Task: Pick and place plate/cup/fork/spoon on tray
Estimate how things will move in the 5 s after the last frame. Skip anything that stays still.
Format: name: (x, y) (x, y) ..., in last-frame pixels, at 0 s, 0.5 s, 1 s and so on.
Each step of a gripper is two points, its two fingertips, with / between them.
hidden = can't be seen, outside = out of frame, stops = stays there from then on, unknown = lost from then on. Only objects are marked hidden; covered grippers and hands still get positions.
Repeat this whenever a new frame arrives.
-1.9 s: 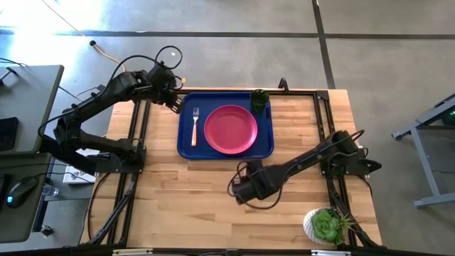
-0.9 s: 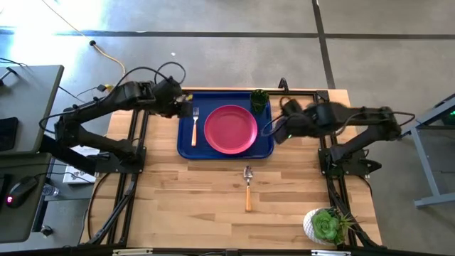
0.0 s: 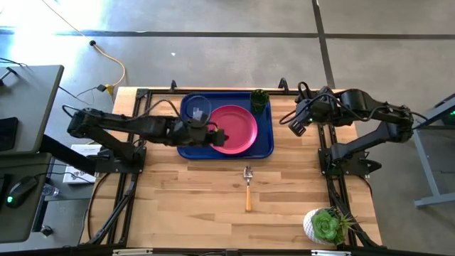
robot's left gripper: (222, 136)/(228, 136) (235, 149)/(240, 150) (240, 147)/(244, 149) (244, 141)/(247, 143) (258, 150)/(263, 152) (262, 166)/(267, 168) (246, 176)/(251, 177) (244, 182)/(249, 184) (243, 183)/(249, 185) (245, 189)/(250, 190) (246, 189)/(251, 191)

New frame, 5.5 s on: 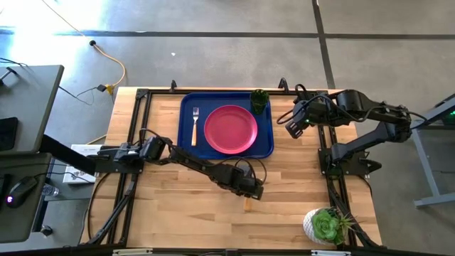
spoon with wooden handle: (248, 188) (249, 188) (249, 188) (249, 188) (248, 188) (249, 191) (248, 191) (246, 187) (242, 185) (237, 184) (235, 184)
robot's left gripper: (242, 188)/(246, 190) (242, 188)/(244, 189) (244, 189)/(246, 190) (246, 191)/(248, 192) (246, 191)/(248, 192) (245, 192)/(247, 194) (244, 191)/(246, 192) (244, 188)/(244, 188) (240, 186)/(240, 186) (233, 186)/(233, 187) (230, 182)/(231, 182)

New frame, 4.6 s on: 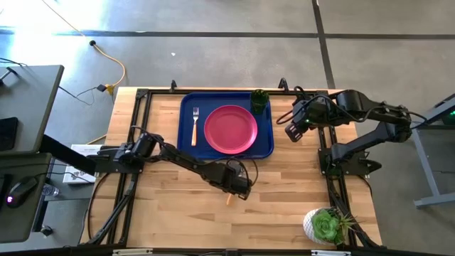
robot's left gripper: (233, 186)/(233, 186) (230, 183)/(230, 183) (220, 182)/(220, 182) (216, 180)/(216, 180) (215, 180)/(218, 183) (231, 185)/(235, 187) (231, 182)/(235, 185) (231, 183)/(235, 185) (230, 184)/(234, 186) stops

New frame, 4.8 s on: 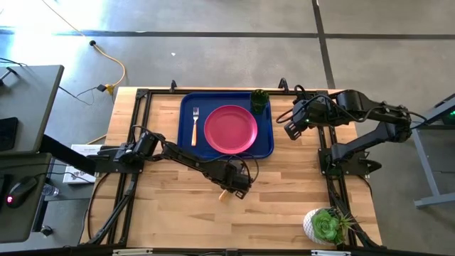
spoon with wooden handle: (233, 183) (234, 184) (232, 182) (223, 166) (214, 150) (203, 138) (192, 127) (186, 124) stops
robot's left gripper: (229, 184)/(230, 185) (231, 187)/(232, 188) (233, 187)/(234, 188) (228, 174)/(230, 175) (216, 154)/(217, 155) (197, 140)/(199, 140) (190, 129)/(191, 129) (185, 128)/(186, 128) (186, 128)/(188, 128) stops

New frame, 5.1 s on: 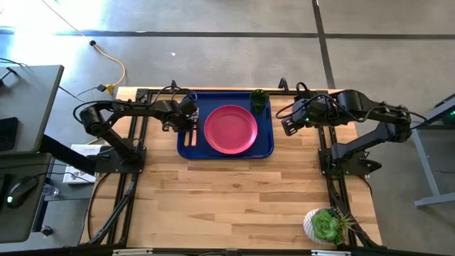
robot's left gripper: (187, 130)/(190, 130) (187, 130)/(191, 130) (187, 130)/(191, 130) (186, 127)/(190, 127) (191, 126)/(194, 127) (197, 134)/(198, 138) (195, 141)/(195, 146) (196, 154)/(194, 159) (187, 158)/(186, 162) (183, 158)/(182, 163) (181, 158)/(179, 163)
robot's right gripper: (289, 118)/(294, 116) (289, 118)/(294, 116) (289, 118)/(294, 116) (289, 119)/(294, 116) (286, 118)/(291, 116) (280, 118)/(285, 116) (271, 128)/(275, 125) (265, 132)/(270, 129) (265, 127)/(270, 126) (266, 122)/(271, 121) (269, 113)/(274, 111)

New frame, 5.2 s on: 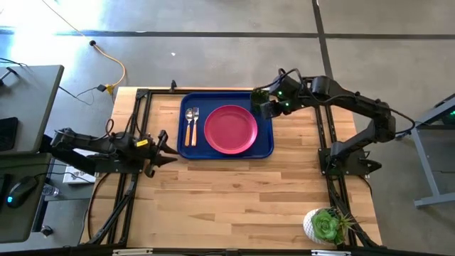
robot's left gripper: (180, 155)/(178, 160) (177, 145)/(176, 150) (178, 147)/(177, 151) (178, 153)/(176, 158) (179, 149)/(178, 154) (180, 147)/(180, 152) (180, 142)/(180, 147) stops
robot's right gripper: (269, 110)/(274, 109) (268, 111)/(272, 109) (260, 120)/(266, 120) (256, 130)/(262, 130) (269, 127)/(274, 126) (278, 126)/(283, 123) (280, 138)/(285, 136) (274, 144)/(276, 141) (274, 150)/(274, 146) stops

